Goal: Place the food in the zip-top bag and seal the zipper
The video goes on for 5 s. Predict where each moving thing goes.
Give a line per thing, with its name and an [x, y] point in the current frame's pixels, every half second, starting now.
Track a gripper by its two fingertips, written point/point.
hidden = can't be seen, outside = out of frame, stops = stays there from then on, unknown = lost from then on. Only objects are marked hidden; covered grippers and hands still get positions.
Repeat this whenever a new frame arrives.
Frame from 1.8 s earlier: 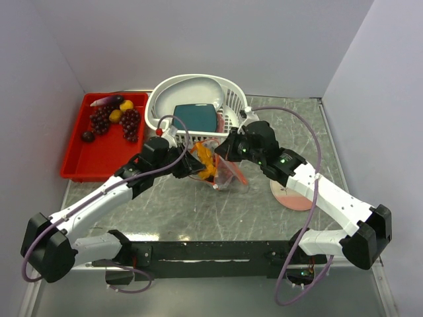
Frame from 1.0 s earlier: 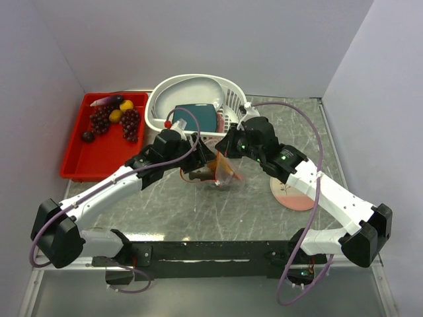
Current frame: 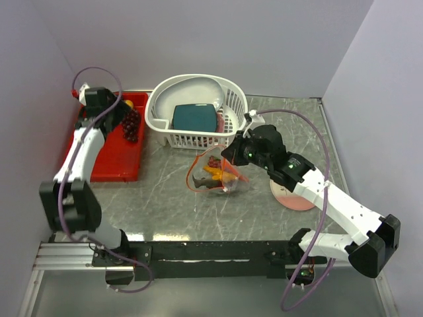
clear zip-top bag with orange zipper: [216, 172] [215, 174] [215, 174] [215, 174] [214, 174] [207, 167] [198, 160] [198, 156] [201, 156] [202, 158] [203, 159]
yellow-orange food piece: [219, 174] [218, 178] [218, 178] [217, 178] [216, 178] [209, 174] [198, 166] [198, 163] [201, 162] [202, 165] [203, 168]
red grape bunch: [130, 125] [130, 125] [131, 127] [130, 131] [125, 122] [151, 115] [174, 130] [182, 142] [184, 149] [187, 153] [190, 157]
grey toy fish: [209, 183] [207, 185] [207, 185] [207, 186] [206, 186] [198, 178] [188, 170] hidden hidden hidden hidden
robot's left gripper: [118, 121]/[128, 108] [118, 123]/[132, 115] [123, 129]/[135, 123] [127, 129]/[130, 128] [120, 120]/[123, 118] [144, 110]/[147, 109] [178, 130]/[181, 129] [180, 138]/[183, 138] [179, 150]/[182, 150] [184, 153]/[187, 153] [187, 155]/[191, 155]
robot's right gripper: [223, 152]/[223, 152] [220, 156]/[220, 156] [218, 157]/[218, 157] [218, 157]/[218, 157] [215, 157]/[215, 157] [206, 147]/[206, 147] [199, 138]/[199, 138] [197, 131]/[197, 131] [200, 128]/[200, 128] [203, 132]/[203, 132] [206, 133]/[206, 133]

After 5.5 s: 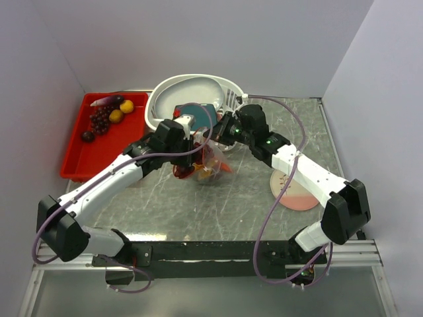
clear zip-top bag with orange zipper: [204, 160] [204, 163] [205, 163] [208, 161] [215, 164] [213, 165] [211, 174] [212, 179] stops
yellow-orange food piece: [204, 170] [206, 172] [208, 172] [212, 172] hidden [208, 166] [201, 176] [203, 184] [203, 187] stops
red grape bunch: [190, 160] [192, 163] [193, 163] [201, 160] [212, 163] [215, 164] [211, 168] [210, 173] stops
grey toy fish: hidden hidden hidden hidden [214, 184] [205, 175] [198, 183] [203, 194] [205, 197] stops
robot's left gripper: [190, 158]/[195, 159] [184, 146]/[205, 149] [169, 151]/[181, 150] [179, 172]/[181, 171] [198, 142]/[198, 142] [195, 145]/[197, 144] [135, 120]/[149, 110] [88, 130]/[97, 119] [76, 130]/[83, 122] [80, 139]/[88, 130] [84, 141]/[90, 134]
robot's right gripper: [204, 134]/[204, 134] [205, 137]/[205, 137] [205, 138]/[205, 138] [209, 140]/[209, 140] [225, 148]/[225, 148] [225, 154]/[225, 154] [221, 154]/[221, 154] [220, 156]/[220, 156] [219, 156]/[219, 156] stops

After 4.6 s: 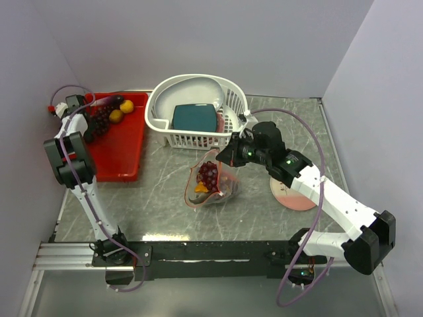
dark round plum: [88, 137] [88, 137] hidden hidden [184, 148] [197, 178] [200, 190] stops
robot's left gripper: [82, 141]/[89, 132] [84, 142]/[90, 134] [91, 149]/[97, 140] [136, 133]/[146, 126] [178, 149]/[188, 147] [192, 176]/[202, 175] [193, 172]/[209, 171] [136, 113]/[149, 103] [112, 110]/[120, 101] [107, 115]/[117, 108] [108, 116]/[120, 110]

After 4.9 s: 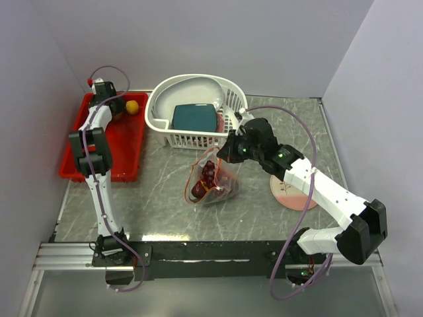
red grape bunch: [209, 174] [209, 174] [209, 174] [209, 174] [211, 173] [214, 172] [215, 171] [217, 170] [217, 170] [215, 174] [213, 177]
small orange fruit: [116, 115] hidden hidden [150, 123] [183, 149] [206, 171] [210, 177] [213, 184] [214, 187] stops
robot's left gripper: [108, 116]/[119, 110] [111, 122]/[121, 117] [115, 125]/[124, 119] [146, 131]/[156, 126] [179, 158]/[188, 159] [198, 178]/[207, 180] [198, 170]/[214, 173] [183, 171]/[193, 172] [188, 192]/[197, 192] [195, 160]/[195, 160] [201, 162]/[201, 162]
robot's right gripper: [218, 154]/[218, 154] [218, 154]/[218, 154] [218, 154]/[218, 154] [219, 154]/[219, 154] [220, 151]/[220, 151] [224, 150]/[224, 150] [225, 150]/[225, 150] [228, 150]/[228, 150] [225, 154]/[225, 154] [219, 166]/[219, 166] [216, 172]/[217, 172]

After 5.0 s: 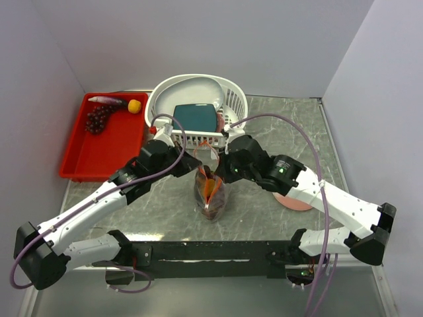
clear zip-top bag with orange zipper: [211, 184] [213, 185] [216, 185] [217, 184] [219, 184] [222, 184] stops
red grape bunch: [213, 177] [216, 178] [221, 178] hidden hidden [227, 180] stops
small orange fruit: [210, 187] [213, 187] [216, 186] [216, 187] [219, 188] [223, 188] [224, 189] stops
robot's left gripper: [201, 162]/[201, 162] [206, 160]/[206, 160] [210, 160]/[210, 160] [212, 161]/[212, 161] [214, 162]/[214, 162] [217, 164]/[217, 164] [220, 163]/[220, 163] [222, 163]/[222, 163] stops
robot's right gripper: [217, 172]/[217, 172] [217, 181]/[227, 178] [221, 198]/[230, 195] [215, 203]/[224, 203] [218, 203]/[225, 203] [226, 202]/[227, 202] [228, 204]/[234, 204] [230, 205]/[236, 205] [230, 207]/[237, 207] [232, 204]/[236, 204] [234, 205]/[234, 205]

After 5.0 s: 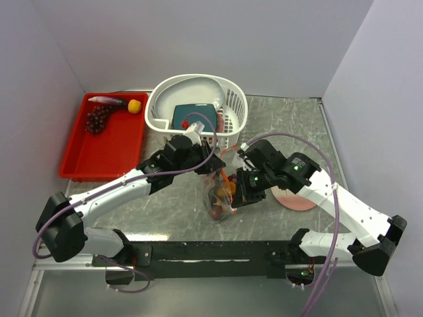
clear zip-top bag with orange zipper: [223, 185] [223, 185] [223, 184] [224, 180] [224, 180] [224, 180] [225, 184] [227, 192] [231, 195] [229, 187] [223, 178]
red grape bunch: [230, 181] [231, 181] [231, 181] [231, 181] [231, 181] [231, 181] [228, 185] [227, 196] [229, 203] [228, 195] [225, 183]
dark round plum: [214, 196] [214, 196] hidden hidden hidden hidden hidden [217, 211] [217, 210] [215, 207] [214, 203]
small orange fruit: [226, 190] [226, 188] [226, 187] [227, 186] [227, 186] [228, 186] [227, 190] [225, 195] [225, 194] [220, 185] [209, 174]
robot's left gripper: [223, 165]/[225, 164] [212, 175]/[218, 178] [219, 197]/[223, 201] [224, 203]/[230, 210] [228, 197]/[236, 205] [232, 201]/[232, 201] [232, 207]/[232, 207] [219, 212]/[219, 212] [208, 211]/[208, 211] [197, 182]/[197, 182] [174, 174]/[195, 172]
robot's right gripper: [234, 205]/[234, 205] [234, 202]/[235, 202] [234, 197]/[235, 197] [233, 197]/[233, 197] [232, 197]/[233, 197] [232, 196]/[232, 196] [233, 196]/[234, 196] [244, 181]/[245, 182] [268, 161]/[268, 161] [257, 139]/[257, 139] [233, 126]/[246, 136]

